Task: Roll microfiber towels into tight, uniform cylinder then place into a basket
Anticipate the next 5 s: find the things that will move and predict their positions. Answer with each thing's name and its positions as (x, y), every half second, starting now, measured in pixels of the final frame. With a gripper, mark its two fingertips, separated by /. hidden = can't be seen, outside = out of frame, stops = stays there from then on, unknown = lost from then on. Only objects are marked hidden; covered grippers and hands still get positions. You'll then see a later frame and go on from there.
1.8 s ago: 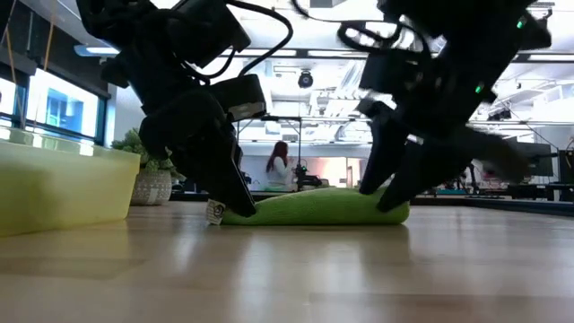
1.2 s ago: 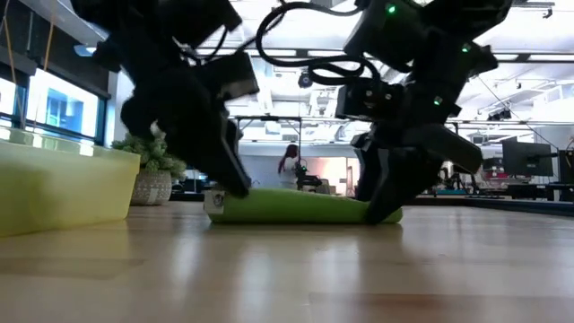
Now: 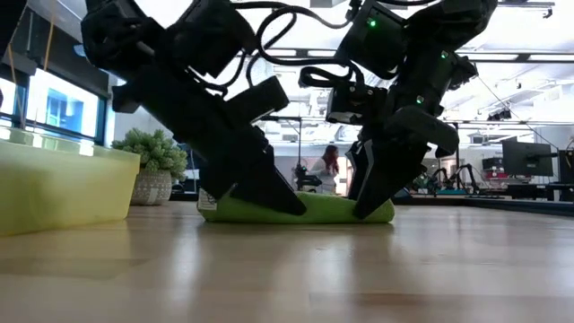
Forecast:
green microfiber towel: (294, 205) (301, 205) (292, 182) (253, 167) (168, 164) (83, 161) (41, 177) (57, 194) (61, 196) stops
translucent yellow plastic basket: (63, 183) (63, 183) (63, 183) (63, 183) (65, 183) (66, 182) (72, 182) (77, 182) stops
robot's left gripper: (298, 201)/(303, 210) (307, 222)/(313, 228) (310, 227)/(310, 228) (269, 115)/(268, 114) (111, 66)/(109, 64) (4, 107)/(0, 106) (16, 169)/(13, 168) (27, 188)/(21, 188) (39, 188)/(20, 185) (22, 176)/outside (125, 43)/(85, 32)
robot's right gripper: (364, 222)/(355, 220) (369, 222)/(359, 221) (422, 178)/(407, 181) (488, 168)/(468, 172) (462, 136)/(446, 143) (454, 124)/(439, 131) (457, 131)/(442, 139) (461, 142)/(446, 149) stops

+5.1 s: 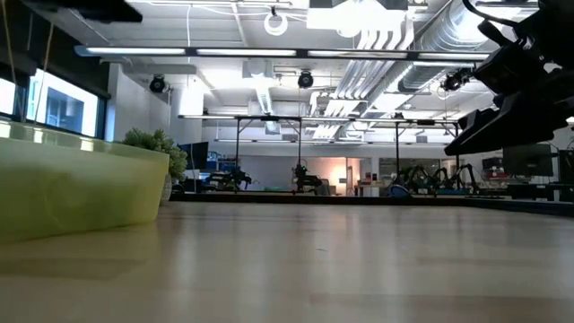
robot's left gripper: (139, 20)/(109, 11) (140, 33)/(122, 20) (138, 58)/(127, 43) (151, 88)/(148, 79) (157, 84)/(158, 73) stops
robot's right gripper: (463, 145)/(447, 150) (464, 148)/(448, 152) (464, 148)/(448, 152) (466, 151)/(450, 155) (466, 152)/(450, 156) (466, 148)/(450, 152) (468, 84)/(452, 96) (469, 75)/(453, 87) (435, 100)/(433, 108) (432, 111)/(435, 117) (432, 111)/(435, 117)

